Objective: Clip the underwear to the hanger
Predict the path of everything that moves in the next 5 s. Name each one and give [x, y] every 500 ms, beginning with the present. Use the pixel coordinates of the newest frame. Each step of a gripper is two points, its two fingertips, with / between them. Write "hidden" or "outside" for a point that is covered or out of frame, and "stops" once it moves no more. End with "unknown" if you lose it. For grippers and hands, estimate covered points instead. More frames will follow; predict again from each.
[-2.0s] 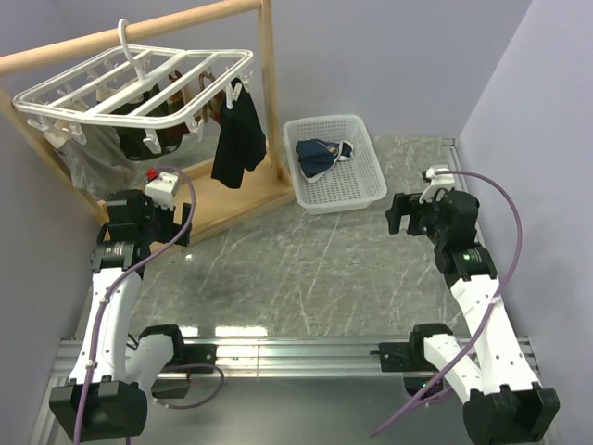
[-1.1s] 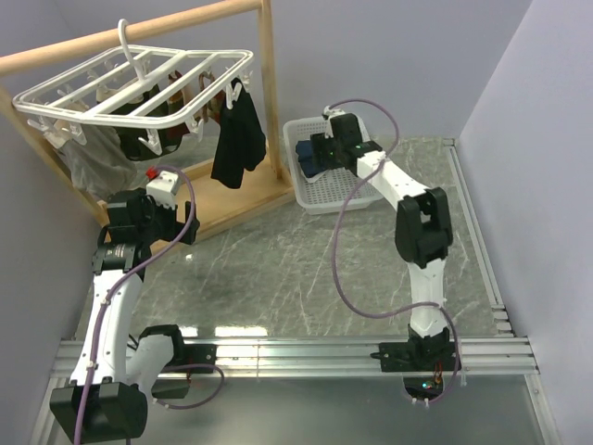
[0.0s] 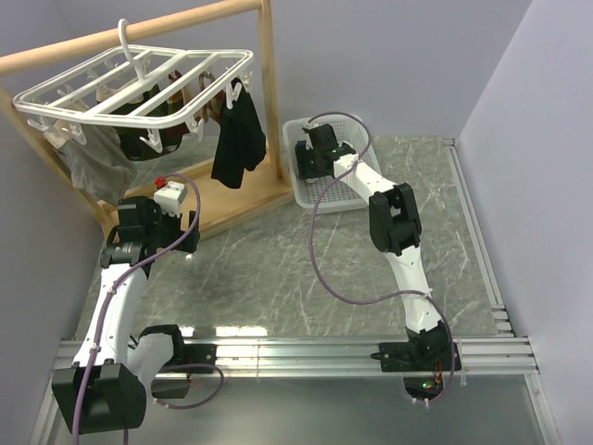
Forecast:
navy underwear with white trim: [321, 159] [321, 159] [316, 161] [306, 163] [302, 224] [301, 255] [307, 251] [307, 251] [308, 251] [309, 256] [310, 257]
robot's left gripper: [168, 228]/[198, 236] [167, 228]/[197, 237] [170, 224]/[200, 233] [180, 231]/[207, 240] [195, 236]/[217, 253] [227, 248]/[237, 277] [297, 285]/[299, 312] [318, 277]/[322, 298] [320, 289]/[320, 289] [271, 247]/[271, 247] [308, 295]/[311, 313]
robot's right gripper: [300, 177]/[315, 174] [311, 182]/[311, 182] [315, 153]/[315, 153] [302, 125]/[302, 125] [302, 166]/[302, 166] [298, 221]/[298, 221] [311, 217]/[311, 217] [312, 217]/[312, 217] [314, 216]/[314, 216] [328, 227]/[328, 227] [332, 238]/[332, 238]

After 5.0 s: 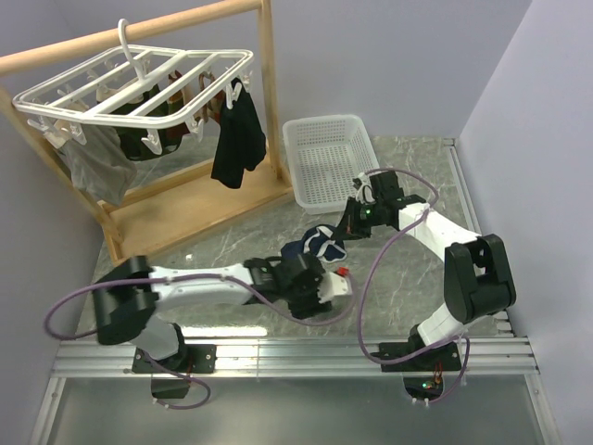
navy underwear with white trim: [310, 257] [310, 257] [305, 266] [296, 279] [293, 283] [292, 283] [292, 283] [292, 282] [291, 266] [287, 264] [280, 295]
robot's left gripper: [311, 296]/[314, 314] [321, 289]/[323, 296] [306, 270]/[306, 270] [267, 252]/[267, 252] [263, 253]/[263, 253] [260, 254]/[260, 254] [259, 253]/[259, 253] [259, 253]/[259, 253] [252, 236]/[252, 236] [237, 248]/[237, 248] [243, 247]/[243, 247]
robot's right gripper: [333, 238]/[333, 238] [335, 237]/[335, 237] [337, 240]/[337, 240] [340, 257]/[345, 259] [333, 254]/[344, 249] [330, 271]/[340, 261] [330, 275]/[338, 266] [334, 271]/[334, 271] [343, 250]/[343, 250] [350, 259]/[350, 259] [336, 263]/[336, 263]

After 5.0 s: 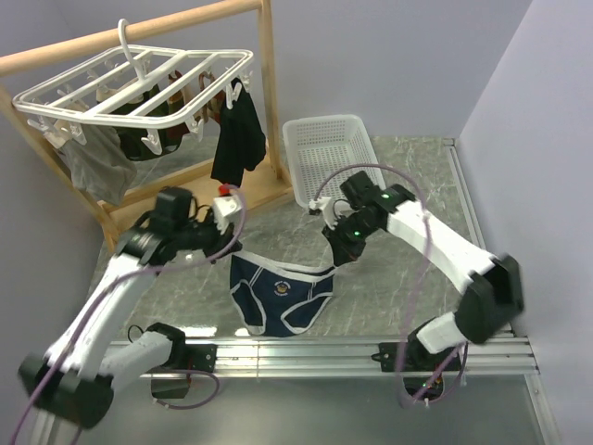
robot's left gripper: [242, 247]/[242, 247] [234, 234]/[249, 246] [231, 257]/[243, 266] [227, 254]/[240, 264] [219, 237]/[238, 264] [149, 198]/[187, 202] [100, 192]/[132, 169] [75, 153]/[116, 135] [29, 157]/[63, 142] [50, 143]/[79, 138] [63, 129]/[82, 127]
robot's right gripper: [337, 264]/[337, 264] [331, 243]/[337, 239] [317, 277]/[322, 273] [316, 276]/[322, 272] [327, 212]/[345, 199] [332, 190]/[360, 169] [256, 217]/[275, 188] [207, 217]/[225, 184] [184, 220]/[203, 190] [166, 203]/[187, 174] [154, 194]/[177, 168]

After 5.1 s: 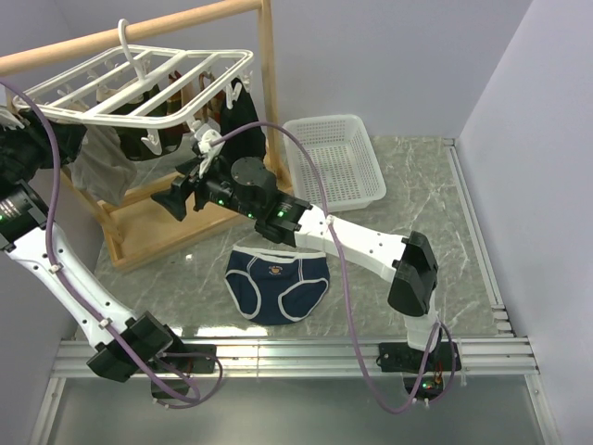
white plastic clip hanger: [135, 88] [140, 86] [150, 81] [147, 81] [143, 82] [139, 82] stops
robot's left gripper: [68, 127]/[82, 125] [86, 128]/[90, 128] [109, 148]/[113, 148] [118, 156]/[122, 156] [120, 161]/[124, 161] [121, 164]/[125, 163] [121, 164]/[125, 163] [120, 170]/[134, 167] [116, 174]/[140, 169] [99, 163]/[119, 158] [98, 158]/[116, 155]
robot's right gripper: [152, 195]/[175, 170] [132, 182]/[155, 162] [127, 175]/[147, 154] [120, 192]/[136, 170] [122, 183]/[136, 165] [117, 172]/[125, 162] [118, 175]/[127, 161] [125, 166]/[129, 162] [124, 167]/[127, 162] [123, 167]/[126, 163] [119, 169]/[123, 164]

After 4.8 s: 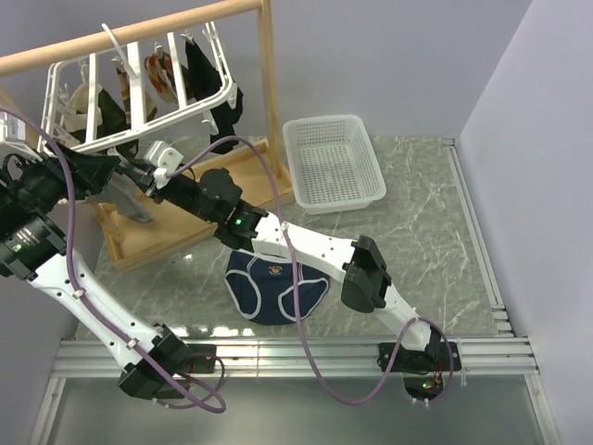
robot's left gripper: [97, 159]/[117, 156] [103, 154]/[118, 153] [115, 152]/[127, 152] [100, 164]/[115, 160] [109, 160]/[125, 159] [119, 155]/[131, 154] [123, 152]/[123, 152] stops
robot's right gripper: [120, 167]/[124, 162] [122, 171]/[125, 166] [122, 172]/[125, 167] [124, 172]/[127, 167] [122, 173]/[125, 168] [122, 172]/[125, 167] [122, 185]/[131, 169] [181, 224]/[190, 203] [247, 258]/[254, 245] [252, 256]/[268, 244] [244, 259]/[262, 249]

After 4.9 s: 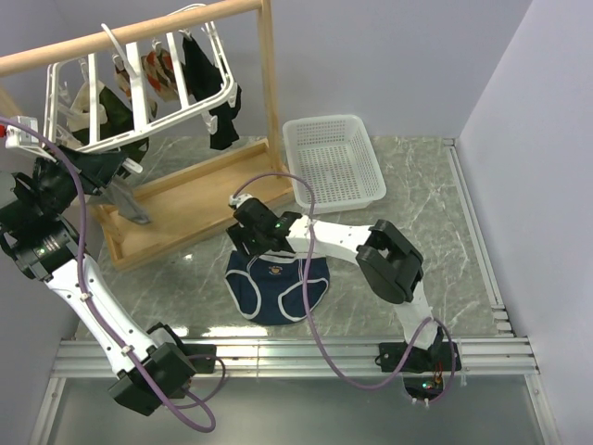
navy underwear with white trim: [277, 285] [276, 285] [275, 281] [259, 264] [229, 238] [205, 221] [194, 215] [191, 213] stops
robot's left gripper: [123, 152]/[123, 152] [123, 153]/[123, 153] [124, 154]/[124, 154] [124, 156]/[124, 156] [124, 158]/[124, 158] [125, 158]/[125, 158] [125, 159]/[125, 159] [126, 161]/[126, 161] [127, 162]/[127, 162] stops
robot's right gripper: [242, 256]/[260, 245] [248, 260]/[261, 253] [254, 255]/[254, 255] [239, 238]/[239, 238] [215, 211]/[215, 211] [181, 186]/[181, 186] [179, 189]/[179, 189] [171, 183]/[171, 183] stops

